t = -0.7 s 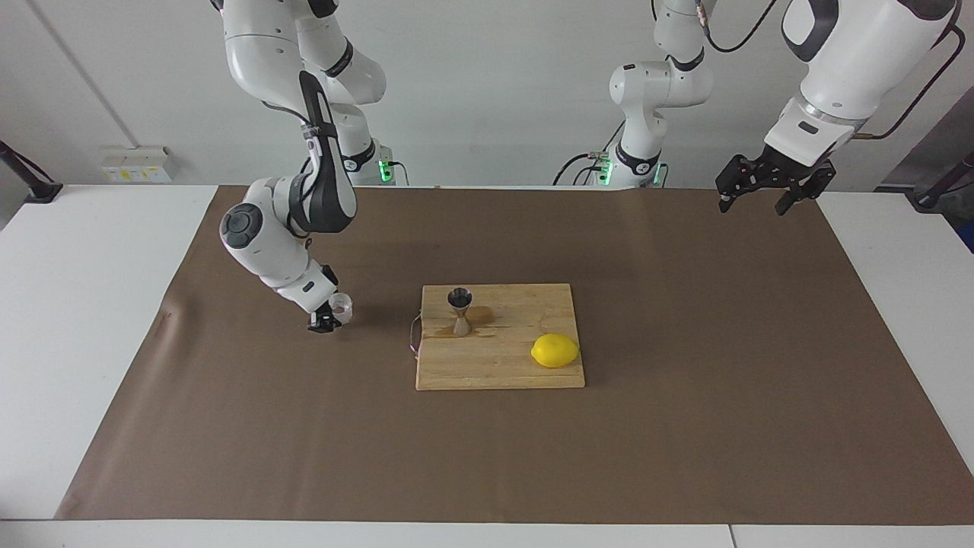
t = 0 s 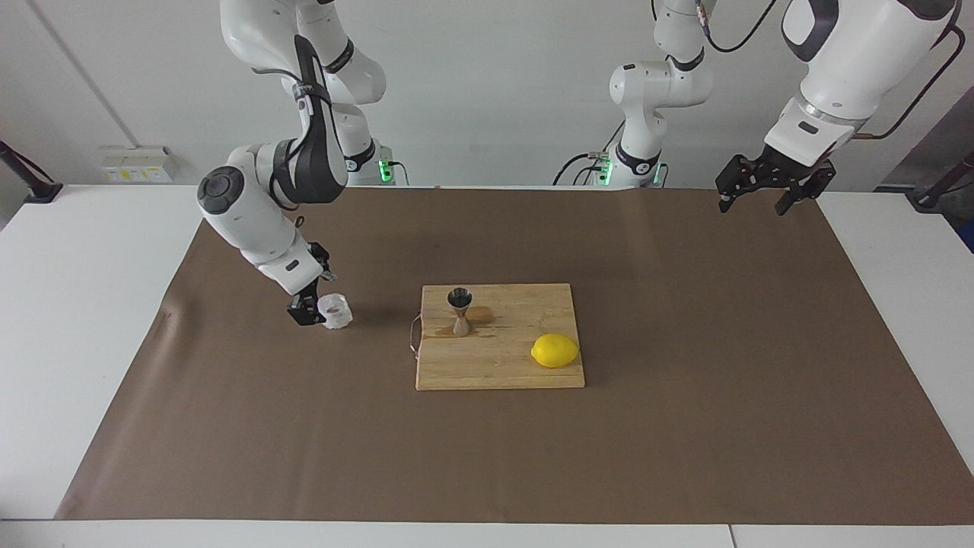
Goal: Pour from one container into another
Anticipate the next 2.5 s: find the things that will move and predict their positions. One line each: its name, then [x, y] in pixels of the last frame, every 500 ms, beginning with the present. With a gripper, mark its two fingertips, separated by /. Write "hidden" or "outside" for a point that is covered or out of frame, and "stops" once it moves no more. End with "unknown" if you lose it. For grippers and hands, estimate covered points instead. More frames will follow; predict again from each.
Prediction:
robot's right gripper: [321, 320]/[329, 281] [293, 306]/[321, 269] [279, 283]/[327, 258] [263, 242]/[319, 233] [249, 220]/[306, 220] [249, 216]/[305, 217]

